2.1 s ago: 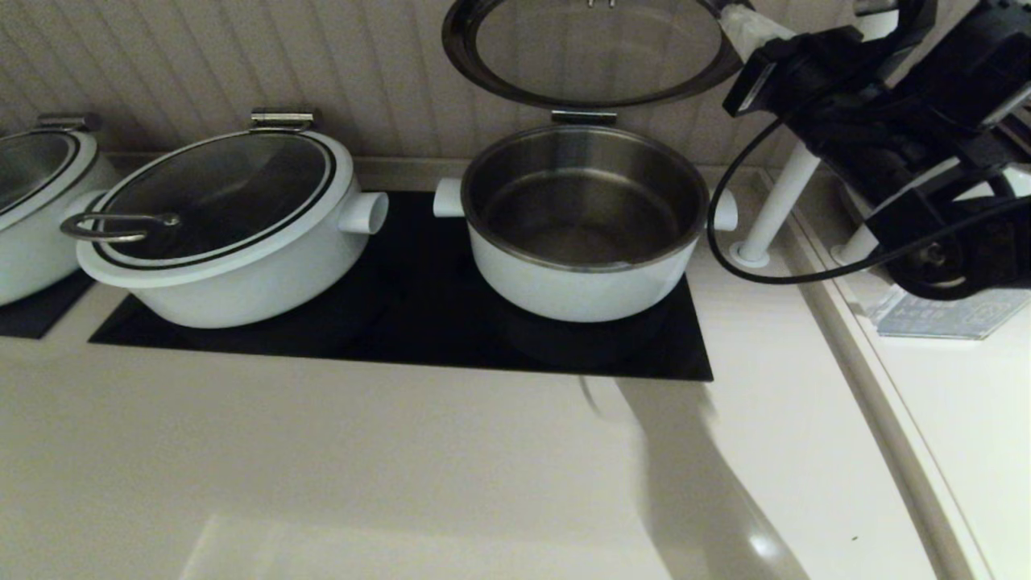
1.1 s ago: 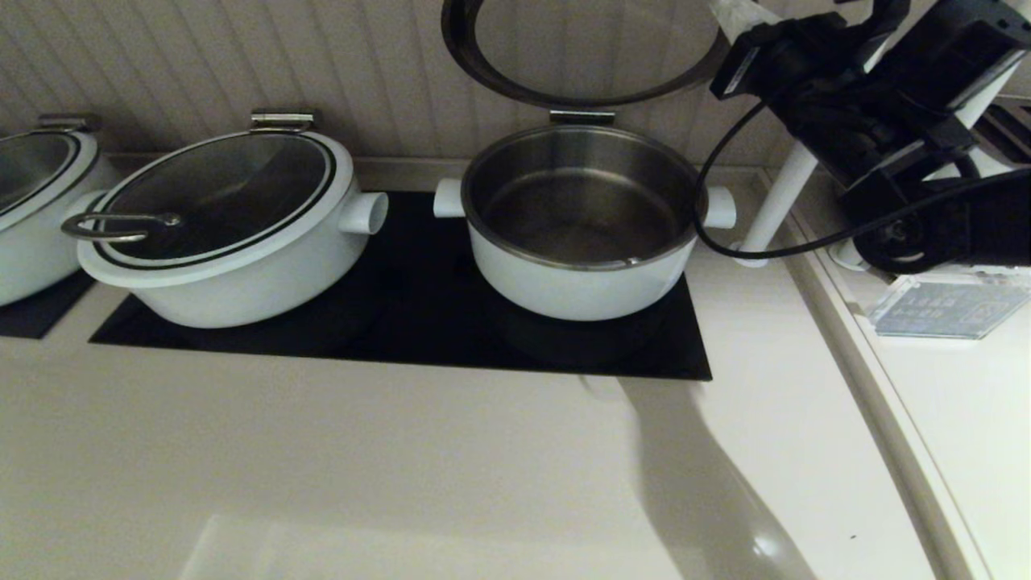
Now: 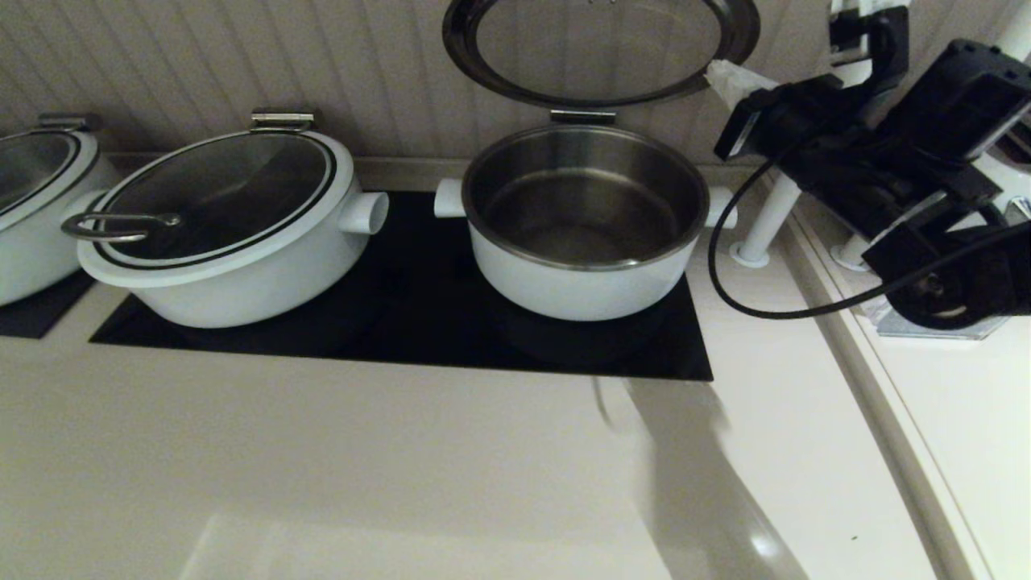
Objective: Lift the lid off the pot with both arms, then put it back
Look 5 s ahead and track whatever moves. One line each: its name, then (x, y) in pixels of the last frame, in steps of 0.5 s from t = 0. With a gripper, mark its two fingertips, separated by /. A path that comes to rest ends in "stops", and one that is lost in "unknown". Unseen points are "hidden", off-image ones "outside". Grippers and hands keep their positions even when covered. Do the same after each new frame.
robot's right gripper: (700, 76)/(703, 75) (726, 89)/(729, 88) (796, 33)/(799, 32) outside outside outside outside outside (763, 2)/(765, 0) (743, 11)/(746, 8) (741, 11)/(744, 9)

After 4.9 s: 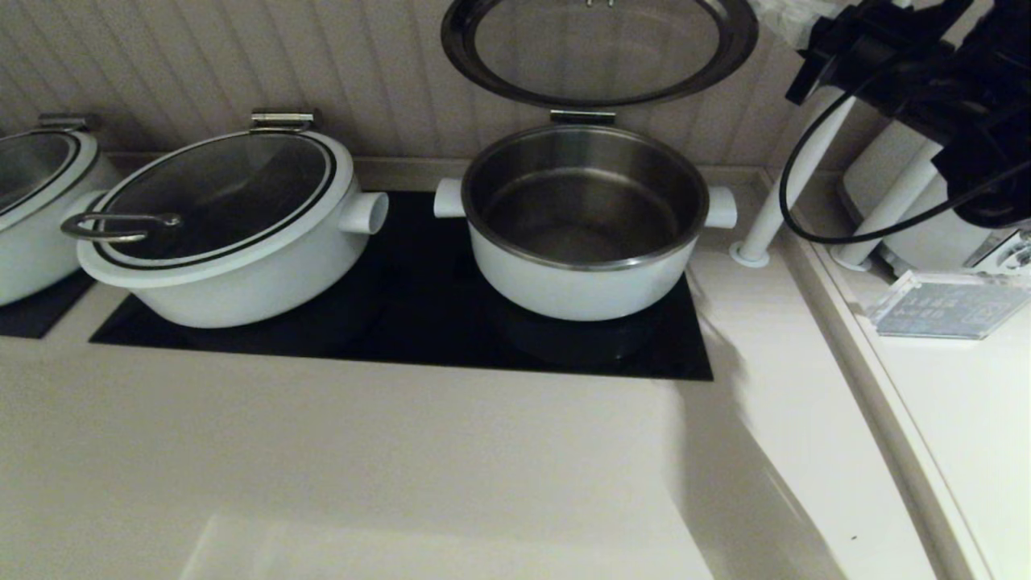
glass pot lid with white rim and metal handle: (599, 34) (599, 41) (597, 55) (596, 68) (595, 80) (593, 91) (592, 103) (591, 115) (590, 124) (589, 131) (588, 139)
robot's right gripper: (741, 11)/(744, 9) (741, 15)/(744, 13) (735, 37)/(737, 35) (733, 62)/(735, 60) (726, 72)/(728, 70) (718, 91)/(720, 88) (714, 107)/(716, 104) (709, 123)/(711, 121) (701, 142)/(702, 139) (697, 161)/(699, 159) (696, 166)/(698, 163)

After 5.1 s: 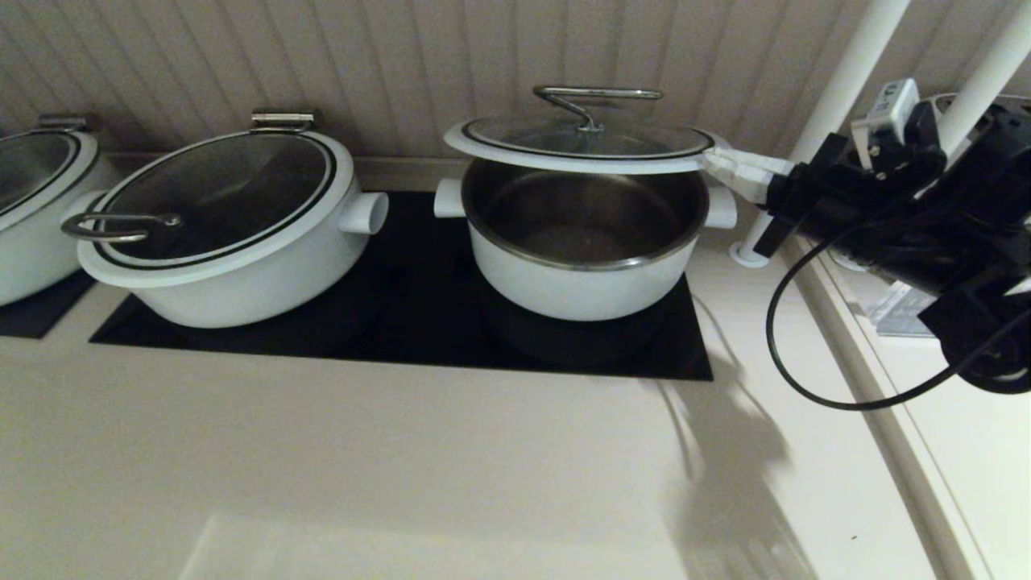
glass pot lid with white rim and metal handle: (588, 140) (588, 141) (587, 151) (588, 148) (588, 148) (588, 148) (587, 158) (586, 168) (585, 179) (583, 186) (583, 193)
robot's right gripper: (696, 166)/(698, 163) (686, 169)/(688, 166) (681, 192)/(682, 190) (680, 198)/(681, 196) (696, 176)/(697, 173) (684, 152)/(686, 149) (662, 164)/(664, 162) (659, 190)/(660, 187) (655, 209)/(657, 206) (650, 220)/(652, 217) (646, 230)/(648, 228)

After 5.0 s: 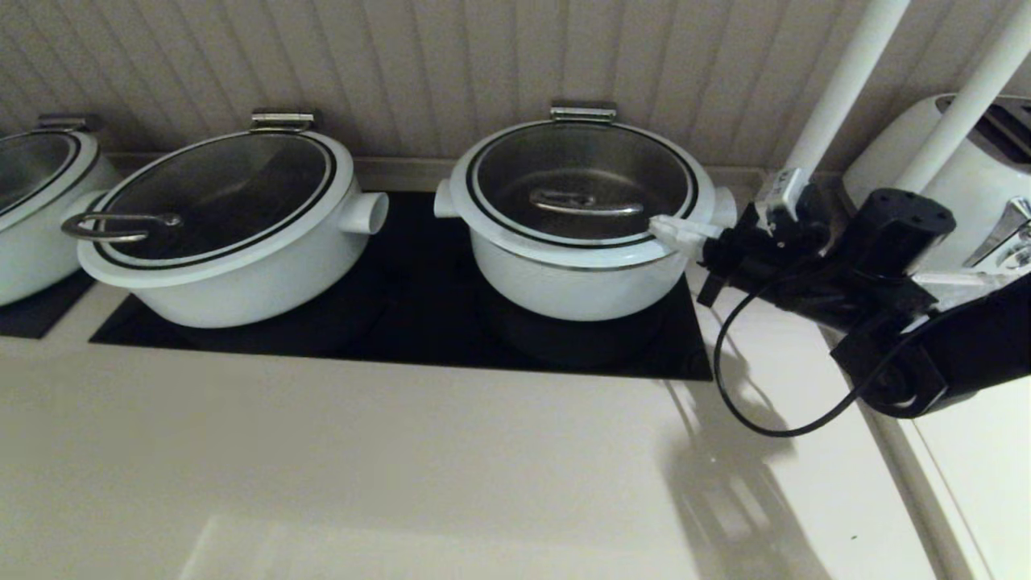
robot's right gripper: (646, 230)/(648, 228) (642, 243)/(643, 241) (642, 251)/(643, 249) (655, 246)/(656, 244) (699, 243)/(700, 240) (823, 270)/(825, 268) (981, 373)/(984, 371) outside outside outside outside

